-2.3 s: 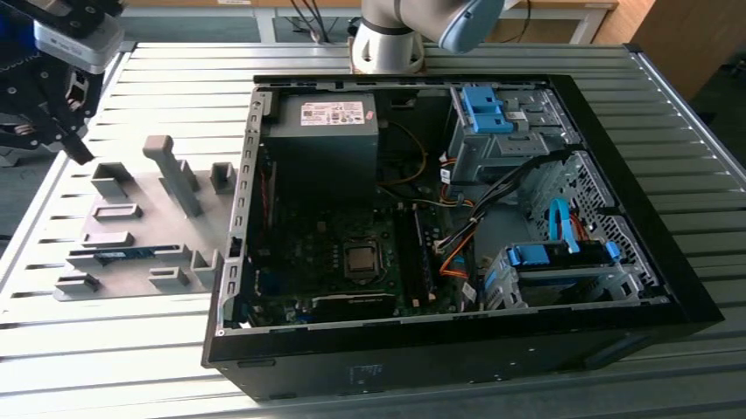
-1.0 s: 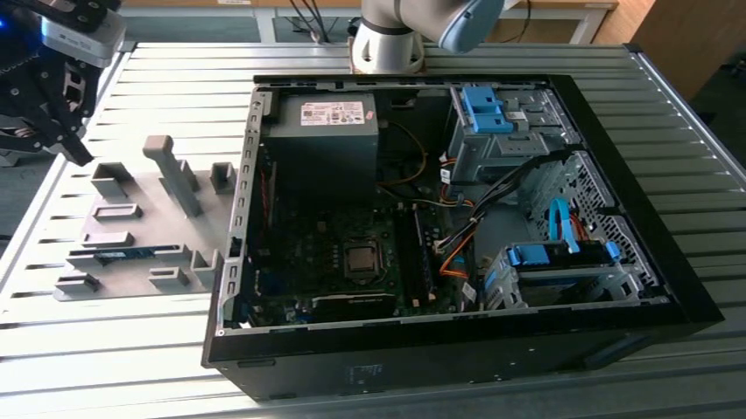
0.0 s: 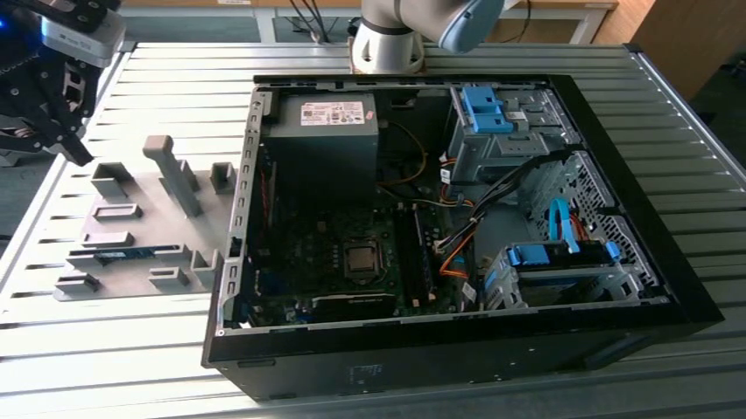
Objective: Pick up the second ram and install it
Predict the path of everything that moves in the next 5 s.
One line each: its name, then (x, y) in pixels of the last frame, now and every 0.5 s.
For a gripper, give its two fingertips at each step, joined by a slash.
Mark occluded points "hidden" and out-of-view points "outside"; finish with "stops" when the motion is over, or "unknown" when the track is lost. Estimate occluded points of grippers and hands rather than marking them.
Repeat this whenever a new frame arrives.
gripper: (84, 161)/(83, 162) (84, 162)/(83, 162) (85, 164)/(84, 164) (86, 167)/(85, 168) (89, 171)/(88, 172) (92, 176)/(92, 176) stops

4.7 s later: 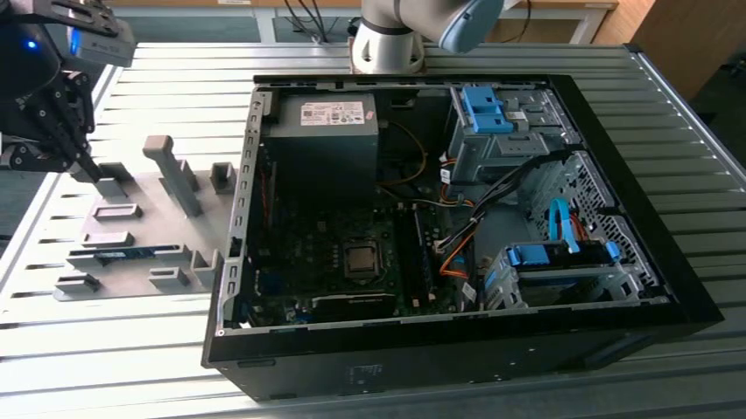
gripper: (92, 179)/(92, 180) (92, 182)/(92, 182) (92, 187)/(92, 187) (90, 191)/(90, 192) (90, 193)/(88, 199) (93, 194)/(85, 209) (92, 200)/(84, 215) (95, 201)/(84, 221) stops

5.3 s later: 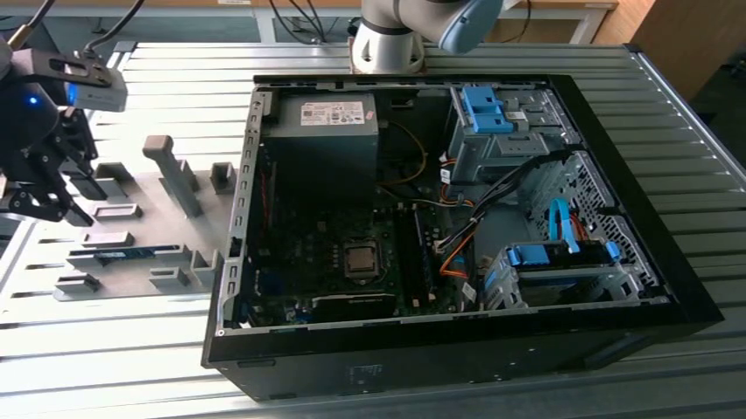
gripper: (97, 200)/(84, 224) (99, 200)/(87, 224) (99, 201)/(87, 225) (99, 201)/(87, 225) (100, 201)/(87, 225) (100, 201)/(88, 225) (103, 205)/(91, 229) (106, 210)/(95, 234) stops

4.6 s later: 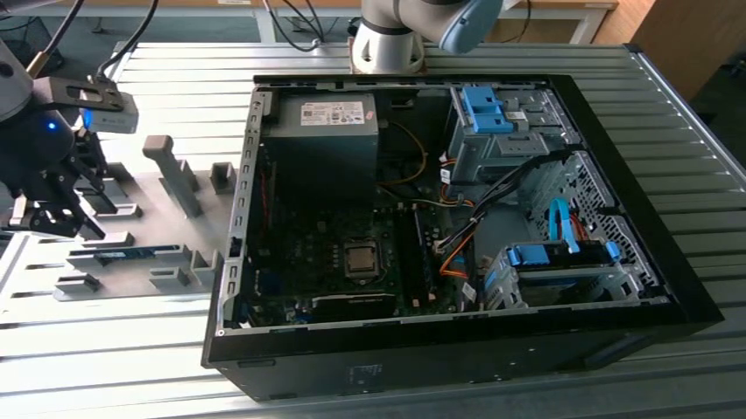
gripper: (107, 213)/(96, 237) (107, 213)/(96, 237) (107, 213)/(96, 237) (108, 215)/(98, 238) (111, 218)/(101, 241) (114, 222)/(104, 246) (116, 226)/(106, 250) (118, 230)/(108, 254) (121, 234)/(111, 257) stops

